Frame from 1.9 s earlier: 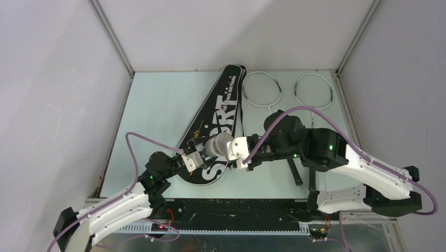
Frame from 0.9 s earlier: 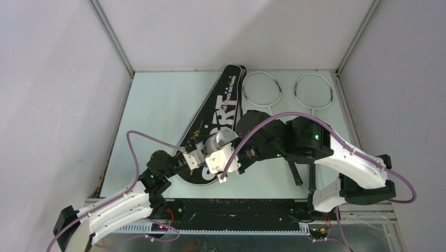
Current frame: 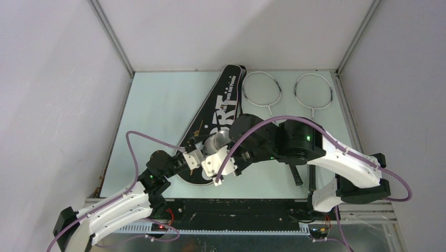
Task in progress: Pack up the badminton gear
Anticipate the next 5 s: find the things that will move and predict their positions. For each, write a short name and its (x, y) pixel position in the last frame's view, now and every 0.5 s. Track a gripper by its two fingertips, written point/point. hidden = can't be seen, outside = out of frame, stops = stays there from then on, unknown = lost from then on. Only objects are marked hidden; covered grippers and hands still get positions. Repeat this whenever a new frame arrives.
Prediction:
robot's right gripper: (230, 150)/(229, 148) (230, 149)/(228, 145) (232, 156)/(225, 138) (233, 160)/(223, 138) (230, 164)/(219, 142) (228, 164)/(217, 141) (231, 162)/(221, 139) (230, 164)/(220, 141) (228, 164)/(218, 141) (229, 164)/(219, 141) (246, 152)/(249, 123)

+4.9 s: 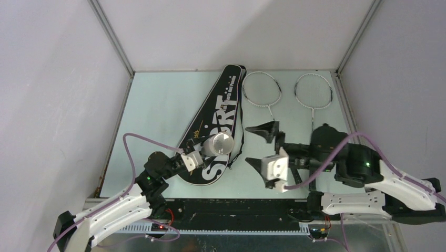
white shuttlecock tube: (210, 148) (202, 140) (194, 133) (189, 130) (199, 134) (207, 136) (209, 139) (209, 142) (211, 142) (206, 152) (206, 143)
robot's left gripper: (216, 137)/(223, 150) (212, 132)/(220, 145) (195, 120)/(207, 128) (189, 115)/(202, 121) (202, 119)/(213, 127) (214, 122)/(224, 130) (214, 123)/(223, 133) (215, 126)/(224, 136) (217, 130)/(225, 142) (214, 139)/(220, 153) (206, 133)/(213, 146)
robot's right gripper: (245, 157)/(245, 129) (245, 125)/(262, 99) (253, 110)/(274, 94) (249, 103)/(269, 89) (231, 77)/(249, 60) (208, 81)/(222, 58) (206, 91)/(218, 69) (202, 97)/(214, 73) (216, 80)/(234, 55) (245, 89)/(265, 68) (259, 103)/(279, 89)

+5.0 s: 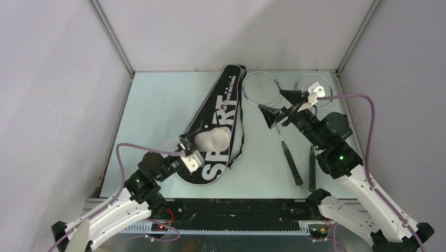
white shuttlecock tube: (206, 142) (162, 125) (157, 129) stops
black racket bag: (213, 132) (213, 132) (213, 132) (213, 132) (213, 132) (213, 132) (213, 132) (214, 135) (223, 141) (228, 145) (229, 148)
robot's left gripper: (203, 130)/(211, 143) (153, 106)/(166, 107) (153, 115)/(170, 116) (158, 115)/(177, 116) (188, 114)/(206, 118) (220, 125)/(237, 130) (228, 136)/(230, 137) (230, 134)/(230, 134) (238, 139)/(238, 139) (234, 143)/(234, 143) (230, 151)/(230, 151)
robot's right gripper: (260, 104)/(280, 90) (264, 110)/(284, 101) (266, 111)/(286, 104) (269, 113)/(289, 107) (275, 118)/(293, 117) (274, 129)/(292, 128) (277, 131)/(295, 130) (273, 132)/(290, 131) (259, 132)/(273, 132) (248, 132)/(264, 132) (252, 144)/(259, 122)

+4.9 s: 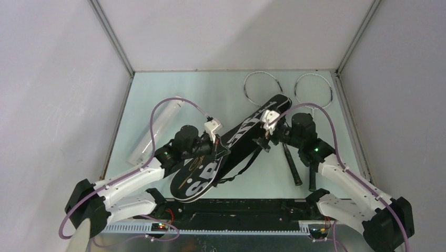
black racket bag: (227, 149) (239, 144) (251, 139) (243, 132) (230, 128) (228, 128) (225, 127) (220, 126) (218, 125) (219, 122) (220, 113)
robot's left gripper: (230, 151)/(230, 151) (230, 151)/(230, 151) (213, 125)/(228, 138) (195, 116)/(213, 119) (204, 128)/(219, 126) (208, 126)/(208, 126) (206, 114)/(206, 114) (212, 108)/(212, 108) (216, 108)/(216, 108) (217, 107)/(217, 107) (219, 96)/(219, 96)
robot's right gripper: (253, 139)/(262, 119) (251, 151)/(252, 132) (250, 128)/(250, 128) (246, 108)/(246, 108) (237, 113)/(237, 113) (246, 112)/(246, 112) (251, 119)/(267, 117) (278, 132)/(295, 136) (274, 135)/(279, 136) (275, 134)/(275, 134) (275, 132)/(276, 132)

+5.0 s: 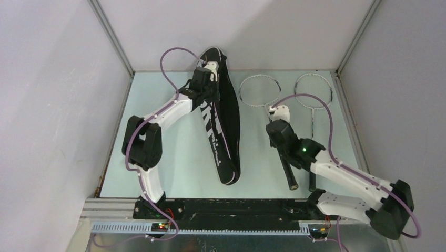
black racket bag: (220, 113) (218, 115) (217, 116) (217, 117) (217, 118) (217, 118) (217, 118) (217, 118) (216, 125) (226, 135) (229, 130)
white badminton racket: (270, 125) (268, 125) (265, 127) (263, 140) (266, 145) (265, 145) (265, 144) (264, 143) (252, 147) (242, 132) (238, 125)
robot's left gripper: (219, 95)/(219, 95) (223, 100)/(223, 100) (224, 101)/(224, 101) (225, 101)/(225, 101) (225, 102)/(225, 102) (225, 102)/(225, 102) (224, 102)/(224, 102) (224, 102)/(224, 102) (224, 104)/(224, 104) (234, 121)/(234, 121) (238, 115)/(238, 115)
robot's right gripper: (275, 132)/(276, 132) (280, 133)/(280, 133) (269, 138)/(269, 138) (255, 152)/(255, 152) (257, 152)/(268, 148) (259, 152)/(259, 152) (267, 149)/(267, 149) (269, 154)/(269, 154) (253, 160)/(253, 160) (242, 135)/(242, 135) (239, 130)/(239, 130)

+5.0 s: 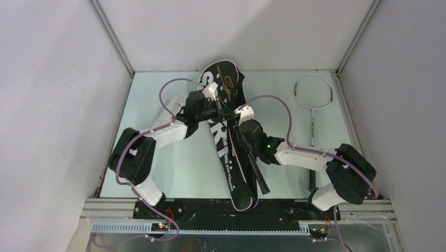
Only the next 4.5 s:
black racket bag: (229, 130) (227, 120) (230, 124) (233, 129) (234, 132) (229, 129) (227, 123) (236, 134) (237, 140) (234, 137)
robot's right gripper: (238, 130)/(238, 130) (238, 129)/(238, 128) (235, 130)/(245, 126) (246, 164)/(255, 160) (245, 168)/(245, 168) (239, 164)/(240, 164) (235, 165)/(235, 164) (227, 156)/(231, 154) (251, 136)/(269, 128) (305, 128)/(324, 137)

